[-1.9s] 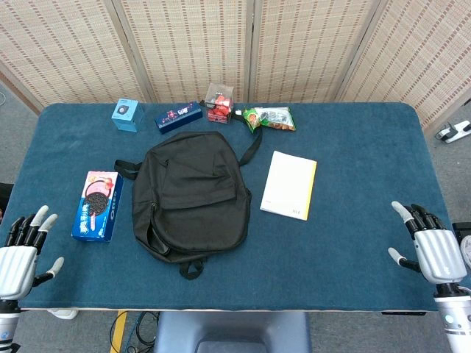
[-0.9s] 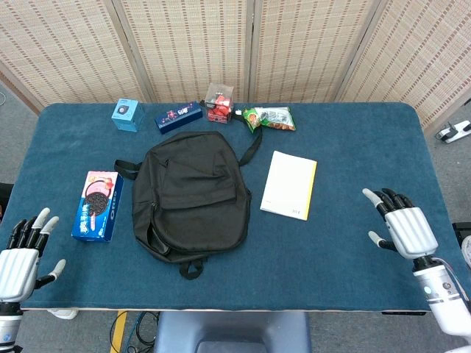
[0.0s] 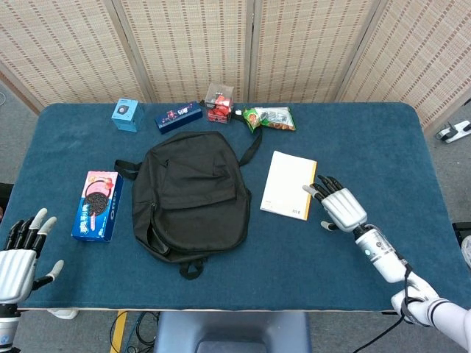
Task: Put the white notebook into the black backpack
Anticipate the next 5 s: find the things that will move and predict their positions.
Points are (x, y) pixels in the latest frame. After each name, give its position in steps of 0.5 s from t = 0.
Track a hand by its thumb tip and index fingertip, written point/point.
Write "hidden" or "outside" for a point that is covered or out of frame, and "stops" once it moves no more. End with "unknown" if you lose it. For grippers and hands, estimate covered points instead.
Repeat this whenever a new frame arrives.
white notebook: (289, 185) (289, 185) (289, 185) (288, 184) (285, 181) (282, 172) (278, 163) (277, 157) (278, 154) (282, 154) (299, 165)
left robot hand: (62, 262)/(54, 218) (60, 263)/(53, 219) (60, 263)/(54, 220) (60, 263)/(53, 220) (59, 264)/(52, 221) (59, 265)/(52, 221) (59, 264)/(53, 221) (60, 264)/(53, 220) (61, 262)/(54, 219) (71, 249)/(67, 206) (101, 230)/(108, 189)
right robot hand: (322, 224)/(304, 187) (310, 220)/(289, 186) (308, 219)/(289, 186) (305, 218)/(287, 189) (299, 214)/(282, 189) (291, 203)/(279, 185) (284, 189)/(274, 175) (281, 178)/(275, 167) (283, 172)/(279, 162) (293, 167)/(291, 157) (317, 158)/(314, 150)

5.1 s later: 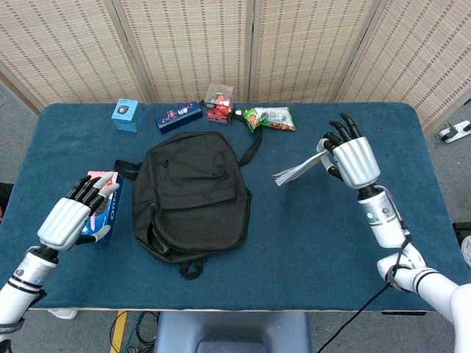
white notebook: (302, 168) (337, 155) (343, 157) (340, 160) (340, 162) (342, 162) (335, 165) (298, 189) (244, 217) (206, 219) (205, 225)
left robot hand: (108, 227)/(117, 185) (158, 239)/(180, 203) (174, 245)/(199, 213) (171, 248)/(194, 217) (178, 241)/(194, 217) (184, 227)/(186, 217) (181, 217)/(182, 208) (175, 191)/(171, 179) (175, 172)/(171, 160) (176, 167)/(171, 155) (175, 168)/(170, 156)
right robot hand: (322, 157)/(319, 149) (361, 150)/(360, 140) (369, 155)/(367, 146) (366, 159)/(364, 149) (364, 161)/(362, 151) (368, 160)/(366, 150) (362, 164)/(359, 153) (327, 186)/(322, 175) (270, 207)/(263, 198) (227, 204)/(220, 196) (224, 227)/(217, 220)

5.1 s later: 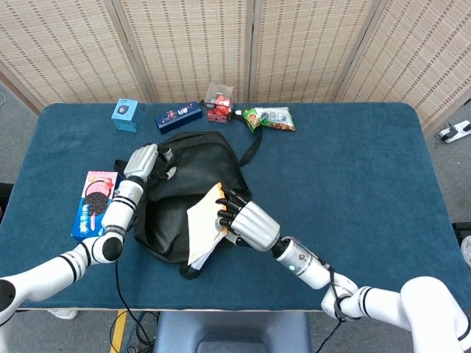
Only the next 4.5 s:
white notebook: (207, 226) (211, 232) (207, 220) (200, 206) (198, 202) (198, 201) (198, 201) (198, 201) hidden hidden
left robot hand: (175, 168)/(170, 157) (173, 169)/(167, 157) (171, 170)/(165, 157) (171, 171)/(165, 157) (170, 173)/(164, 159) (169, 176)/(163, 162) (168, 191)/(170, 169) (140, 199)/(141, 168) (98, 206)/(95, 173) (74, 214)/(68, 181)
right robot hand: (225, 233)/(219, 226) (234, 244)/(228, 235) (230, 233)/(223, 224) (221, 222)/(211, 212) (219, 219)/(204, 203) (219, 217)/(197, 193) (266, 217)/(238, 181) (322, 210)/(306, 165) (354, 216)/(348, 178) (372, 224)/(370, 196)

